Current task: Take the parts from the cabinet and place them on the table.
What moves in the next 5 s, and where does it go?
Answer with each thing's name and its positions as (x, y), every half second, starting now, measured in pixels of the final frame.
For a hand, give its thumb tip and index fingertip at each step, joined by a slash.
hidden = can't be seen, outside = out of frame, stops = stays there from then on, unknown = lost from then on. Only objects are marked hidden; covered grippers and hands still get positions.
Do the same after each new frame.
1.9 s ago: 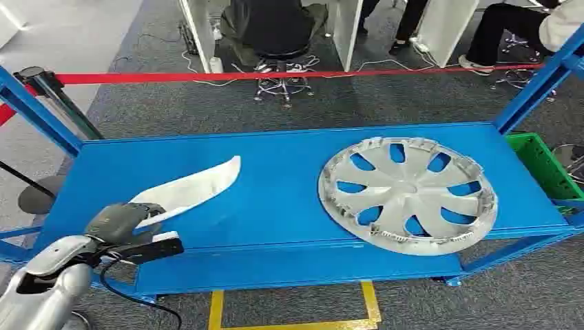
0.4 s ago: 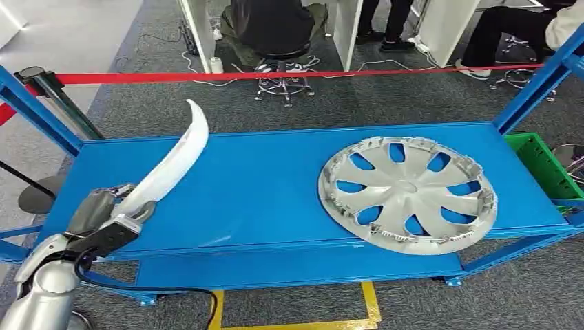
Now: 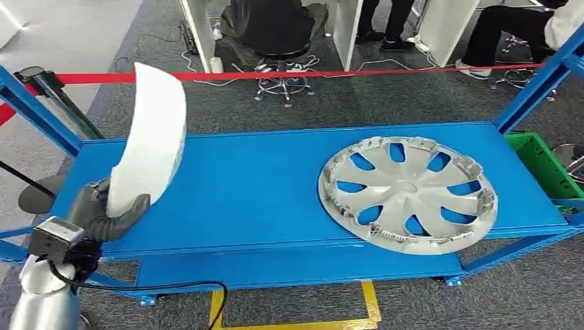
white curved mirror cover: (149, 144) (115, 100) (141, 114) (133, 115) (136, 115) (134, 118) (131, 119) (128, 120) stops
left robot hand: (146, 196)/(120, 180) (137, 172)/(106, 160) (158, 185)/(125, 171) (153, 188)/(118, 175) (154, 189)/(118, 175) (152, 191)/(116, 178) (149, 191)/(114, 178) (146, 191)/(111, 178) stops

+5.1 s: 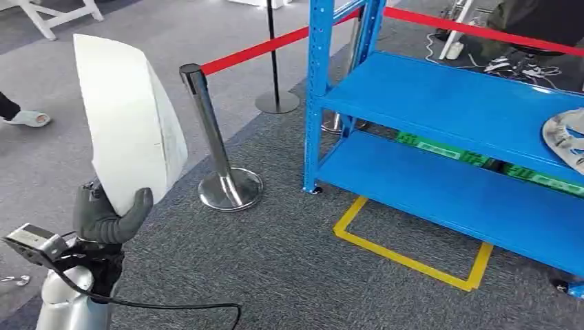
white curved mirror cover: (129, 124) (124, 121) (119, 120) (111, 120) (105, 119) (94, 119) (88, 117) (99, 119) (93, 119) stops
left robot hand: (145, 190)/(109, 178) (140, 177)/(106, 169) (135, 170)/(103, 163) (130, 180)/(97, 172) (127, 184)/(93, 176) (122, 187)/(88, 180) (121, 187)/(86, 180) (128, 193)/(93, 184) (122, 196)/(88, 187) (117, 199)/(82, 189) (120, 201)/(85, 191)

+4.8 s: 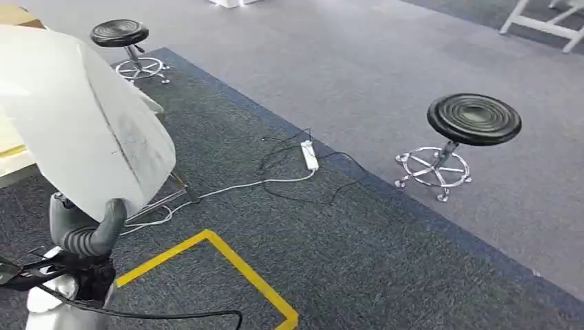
white curved mirror cover: (86, 120) (94, 123) (90, 130) (89, 129) (87, 129) (101, 128) (111, 128) (117, 128) (116, 128) stops
left robot hand: (117, 201)/(81, 191) (124, 202)/(89, 191) (120, 206)/(85, 195) (119, 204)/(84, 194) (119, 202)/(84, 193) (128, 201)/(93, 191) (133, 199)/(99, 189) stops

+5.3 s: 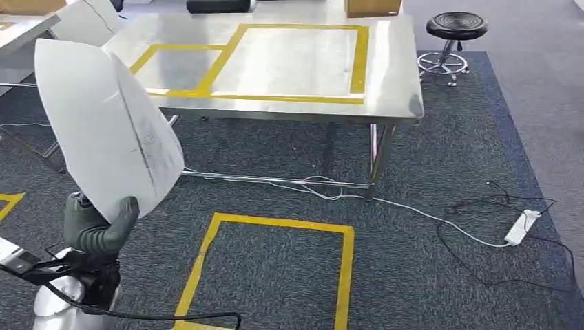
white curved mirror cover: (108, 129) (107, 129) (114, 134) (114, 136) (113, 137) (103, 133) (105, 133) (107, 130) (113, 130) (120, 131) (129, 131)
left robot hand: (130, 199)/(96, 189) (130, 199)/(95, 189) (132, 203)/(98, 192) (133, 204)/(98, 193) (131, 205)/(97, 194) (126, 201)/(92, 191) (128, 200)/(95, 190) (129, 198)/(95, 187) (133, 197)/(100, 187) (137, 196)/(104, 187) (143, 196)/(110, 185)

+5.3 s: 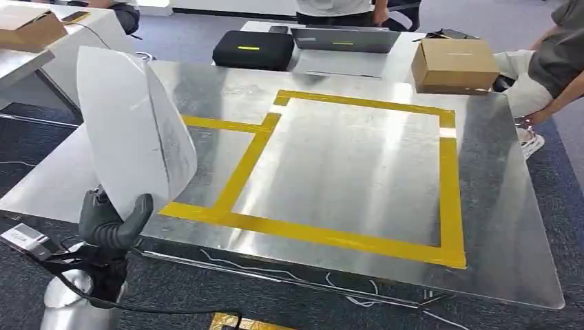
white curved mirror cover: (135, 131) (132, 129) (144, 133) (253, 156) (230, 168) (228, 164) (226, 161) (224, 158) (218, 156) (213, 155) (208, 154)
left robot hand: (146, 195)/(113, 184) (145, 192)/(112, 181) (152, 194)/(120, 184) (227, 191)/(224, 174) (202, 193)/(206, 177) (198, 190)/(203, 173) (194, 186)/(199, 168) (191, 182)/(195, 164) (185, 181)/(190, 163) (179, 179)/(184, 162) (173, 178)/(179, 161)

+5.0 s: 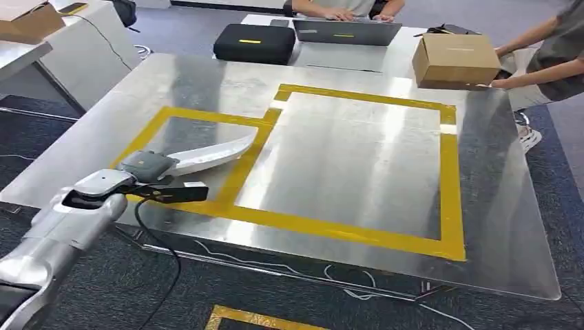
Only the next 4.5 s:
white curved mirror cover: (208, 154) (206, 157) (204, 161) (202, 161) (201, 160) (198, 160) (197, 160) (197, 161) stops
left robot hand: (173, 178)/(179, 161) (188, 163)/(185, 133) (202, 148)/(192, 104) (119, 101)/(109, 66) outside outside outside outside outside outside

